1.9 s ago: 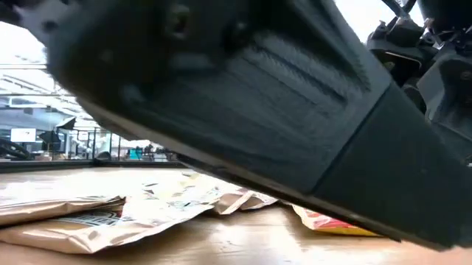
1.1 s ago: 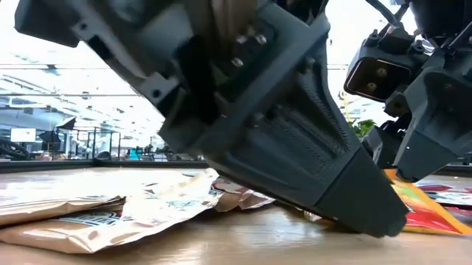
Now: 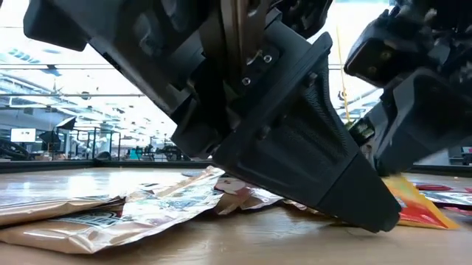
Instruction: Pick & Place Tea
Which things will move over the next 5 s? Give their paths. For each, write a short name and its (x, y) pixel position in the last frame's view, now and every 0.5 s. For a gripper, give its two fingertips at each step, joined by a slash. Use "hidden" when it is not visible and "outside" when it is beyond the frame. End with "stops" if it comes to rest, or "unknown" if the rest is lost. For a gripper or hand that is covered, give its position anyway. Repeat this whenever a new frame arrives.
yellow mango tea packet: (398, 201) hidden hidden hidden (284, 146) stops
tan tea packet: (218, 188) (220, 188) (220, 188) (220, 188) (220, 188) (220, 188) (220, 188) (219, 191) (224, 192) (249, 187) (268, 168)
tan tea packet: (118, 219) (118, 219) (118, 219) (118, 219) (118, 219) (118, 219) (118, 219) (118, 218) (128, 217) (179, 216) (215, 218)
tan tea packet: (46, 208) (46, 208) (46, 208) (46, 208) (46, 208) (46, 208) (46, 208) (46, 209) (50, 210) (69, 209) (85, 208)
tan tea packet: (262, 195) (262, 195) (262, 195) (262, 195) (262, 195) (262, 195) (262, 195) (258, 196) (249, 195) hidden hidden
yellow mango tea packet: (341, 203) (341, 203) (341, 203) (341, 203) (341, 203) (341, 203) (341, 203) (340, 203) (339, 202) (352, 201) (362, 200)
robot's left gripper: (373, 224)/(390, 229) (400, 196)/(422, 197) (390, 208)/(411, 212) (386, 211)/(406, 217) (305, 157)/(313, 153) (167, 100)/(160, 89) (205, 145)/(207, 145) (172, 170)/(170, 174) (175, 200)/(174, 205) (223, 207)/(227, 213) (227, 201)/(232, 206)
robot's right gripper: (373, 168)/(373, 168) (321, 80)/(321, 80) (297, 107)/(297, 107) (295, 144)/(295, 144) (293, 107)/(291, 106) (313, 67)/(297, 81) (308, 113)/(289, 137) (283, 151)/(264, 176) (273, 162)/(259, 184) (282, 175)/(268, 195) (269, 181)/(268, 182)

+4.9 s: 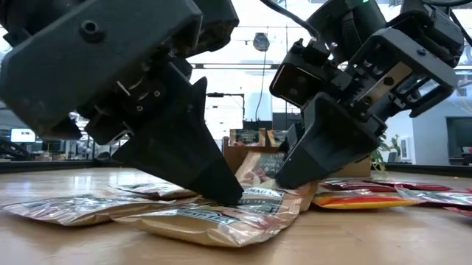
tan tea packet: (269, 183) (265, 107) (247, 77) (247, 112) (246, 133) (248, 138) (247, 143) stops
tan tea packet: (220, 216) (198, 229) stops
robot's left gripper: (223, 206)/(227, 212) (257, 149)/(263, 152) (249, 106)/(253, 108) (234, 120)/(235, 124) (228, 122)/(229, 125) (229, 121)/(230, 124) (228, 121)/(229, 124) (219, 127)/(220, 131) (280, 95)/(289, 93) (319, 127)/(327, 127) (295, 142)/(302, 144)
robot's right gripper: (272, 188)/(271, 189) (262, 91)/(261, 91) (245, 74)/(245, 74) (247, 106)/(247, 106) (244, 135)/(244, 135) (247, 134)/(246, 134) (245, 128)/(245, 126) (298, 47)/(296, 51) (427, 64)/(426, 65) (446, 60)/(446, 60) (413, 96)/(413, 96)

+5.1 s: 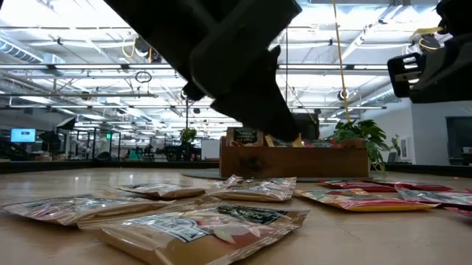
red strawberry tea packet: (409, 186) (409, 186) (409, 186) (409, 186) (409, 186) (409, 186) (409, 186) (408, 185) (397, 185) (390, 185) (389, 185)
robot's left gripper: (290, 133)/(297, 136) (309, 109)/(318, 107) (329, 96)/(339, 93) (324, 77)/(333, 75) (337, 112)/(347, 106) (336, 121)/(367, 100) (340, 143)/(376, 122) (339, 144)/(373, 124) (332, 152)/(365, 134) (322, 169)/(354, 157) (323, 166)/(354, 154)
robot's right gripper: (412, 98)/(412, 98) (440, 110)/(440, 110) (462, 126)/(462, 126) (460, 114)/(459, 114) (439, 136)/(438, 136) (407, 163)/(406, 163) (411, 170)/(411, 170) (430, 183)/(429, 182) (412, 205)/(412, 204) (410, 202)/(409, 202) (405, 199)/(404, 199)

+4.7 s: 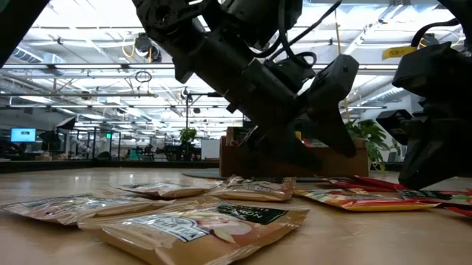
red strawberry tea packet: (389, 185) (389, 185) (381, 185) (356, 183) (351, 175) (356, 148) (361, 121) (360, 109) (355, 107) (372, 114) (351, 99)
red strawberry tea packet: (358, 186) (358, 186) (352, 186) (333, 185) (327, 185) stops
robot's left gripper: (323, 166)/(355, 154) (323, 166)/(354, 155) (322, 173)/(353, 164) (323, 180)/(354, 172) (339, 164)/(349, 161) (363, 93)/(364, 93) (367, 72)/(368, 72) (367, 67)/(368, 66) (366, 69)/(367, 69) (344, 27)/(353, 21) (335, 33)/(338, 29)
robot's right gripper: (408, 201)/(408, 201) (402, 196)/(401, 196) (396, 190)/(395, 190) (375, 214)/(374, 213) (384, 210)/(383, 210) (434, 110)/(428, 111) (410, 56)/(390, 65) (390, 81)/(361, 95) (365, 91)/(362, 93) (376, 104)/(376, 104) (355, 81)/(355, 81)

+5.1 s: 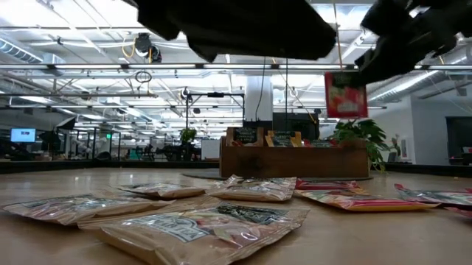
red strawberry tea packet: (346, 95) (327, 130) (324, 146) (324, 152) (324, 153) (323, 154) (323, 154) (323, 154) hidden hidden hidden
yellow mango tea packet: (366, 200) (366, 200) (366, 200) (366, 200) (366, 200) (366, 200) (366, 200) (366, 200) (366, 200) (362, 199) (346, 192)
robot's left gripper: (339, 49)/(339, 48) (335, 73)/(338, 70) (327, 81)/(329, 80) (331, 76)/(331, 76) (324, 83)/(329, 80) (327, 99)/(330, 98) (286, 108)/(292, 104) (291, 118)/(305, 108) (334, 169)/(355, 161) (335, 171)/(354, 163) (336, 171)/(352, 164)
robot's right gripper: (349, 88)/(349, 88) (323, 122)/(323, 122) (325, 133)/(325, 133) (326, 137)/(325, 137) (321, 105)/(318, 108) (370, 114)/(370, 114) (403, 147)/(400, 147) (401, 124)/(397, 124) (394, 122)/(391, 123) (400, 172)/(394, 173) (381, 233)/(377, 232)

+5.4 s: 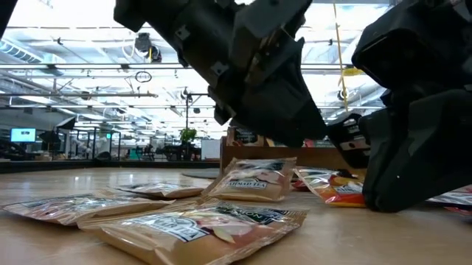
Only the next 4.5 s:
tan tea packet: (252, 180) (255, 184) (249, 189) (245, 192) (245, 193) stops
yellow mango tea packet: (345, 188) (345, 187) (345, 187) (345, 188) (346, 187) (350, 167) (353, 134) (353, 124) (351, 125) (347, 128)
robot's left gripper: (302, 146)/(324, 138) (302, 154)/(323, 141) (302, 175)/(319, 168) (310, 180)/(328, 173) (317, 177)/(318, 176) (328, 140)/(328, 140) (340, 90)/(340, 90) (340, 89)/(340, 89) (340, 89)/(340, 89) (337, 88)/(346, 86)
robot's right gripper: (392, 256)/(388, 254) (393, 255)/(389, 254) (392, 255)/(388, 253) (388, 251)/(384, 250) (387, 250)/(382, 248) (418, 121)/(385, 126) (445, 50)/(392, 65) (373, 87)/(348, 93) (364, 101)/(363, 101) (361, 107)/(361, 107)

